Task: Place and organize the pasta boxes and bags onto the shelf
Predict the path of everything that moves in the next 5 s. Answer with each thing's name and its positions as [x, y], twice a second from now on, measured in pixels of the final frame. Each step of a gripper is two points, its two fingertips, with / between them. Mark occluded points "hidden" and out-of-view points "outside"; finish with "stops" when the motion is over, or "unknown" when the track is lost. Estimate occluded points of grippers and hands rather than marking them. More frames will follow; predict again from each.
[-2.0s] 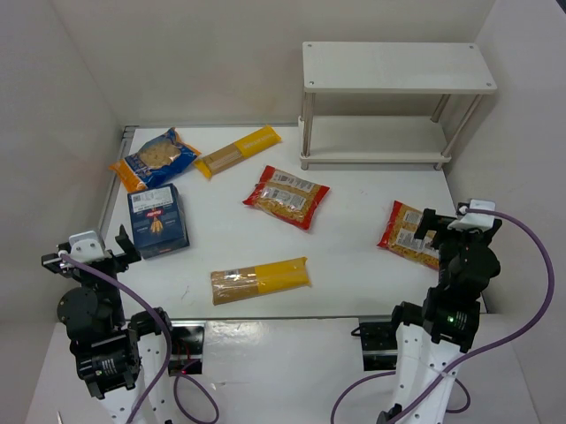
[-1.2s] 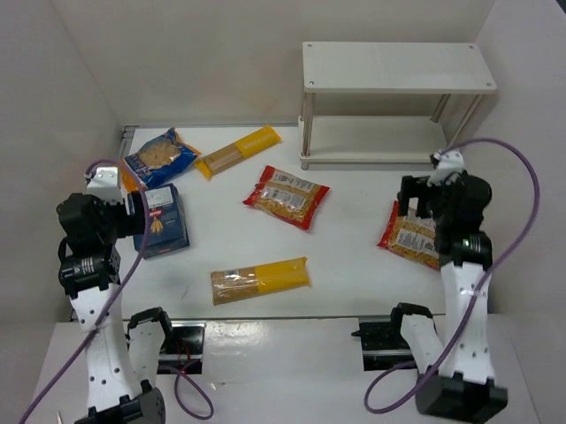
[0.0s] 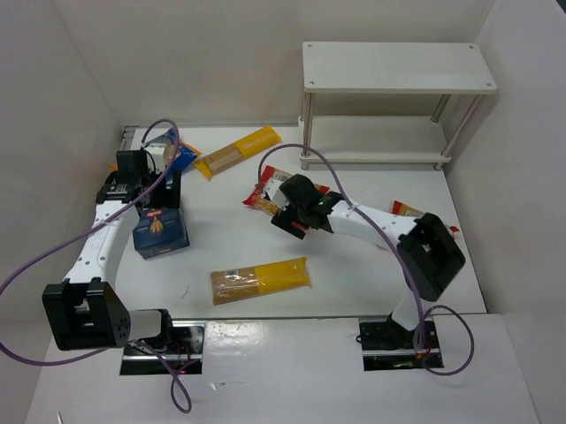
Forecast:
red and clear pasta bag: [287, 197] [286, 196] [284, 191] [275, 214] [269, 240] [269, 253] [269, 253] [268, 252] [267, 249] [265, 240] [273, 227]
robot's right gripper: [297, 226]/[311, 201] [287, 225]/[296, 199] [287, 200]/[288, 197] [283, 217]/[283, 214] [288, 204]/[288, 204] [295, 218]/[307, 192] [279, 285]/[279, 253] [273, 271]/[277, 241] [271, 266]/[276, 236] [269, 254]/[275, 226] [265, 220]/[266, 217]

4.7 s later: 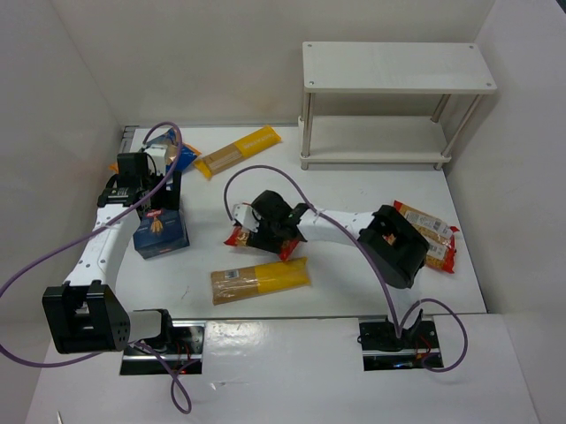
red and clear pasta bag: [265, 235] [278, 221] [300, 205] [326, 187] [356, 173] [376, 161] [388, 150] [396, 146] [405, 138] [415, 141] [421, 138]
robot's right gripper: [269, 246]/[275, 222] [271, 219]/[273, 215] [306, 203]/[308, 200] [325, 190]/[328, 188] [362, 172]/[366, 170] [378, 164]/[382, 162] [387, 151]/[390, 149] [395, 145]/[398, 144] [403, 136]/[406, 134] [412, 140]/[415, 138] [423, 136]/[425, 134]

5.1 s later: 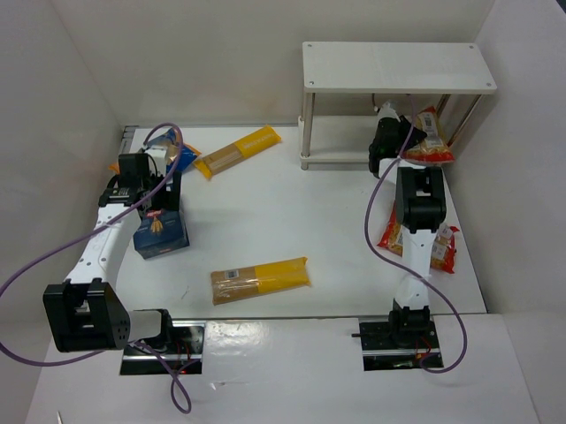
robot's left gripper: [144, 199]/[175, 202] [144, 199]/[175, 201] [144, 198]/[175, 201] [144, 198]/[175, 201] [144, 197]/[175, 200] [146, 196]/[177, 199] [147, 194]/[179, 199] [135, 202]/[169, 205] [124, 204]/[160, 206] stops
robot's right gripper: [422, 134]/[425, 133] [421, 130]/[423, 129] [413, 129]/[430, 121] [397, 136]/[416, 127] [368, 146]/[388, 133] [342, 172]/[366, 157] [380, 192]/[413, 185] [396, 196]/[431, 196] [399, 197]/[433, 197] [403, 196]/[439, 197] [404, 197]/[439, 198]

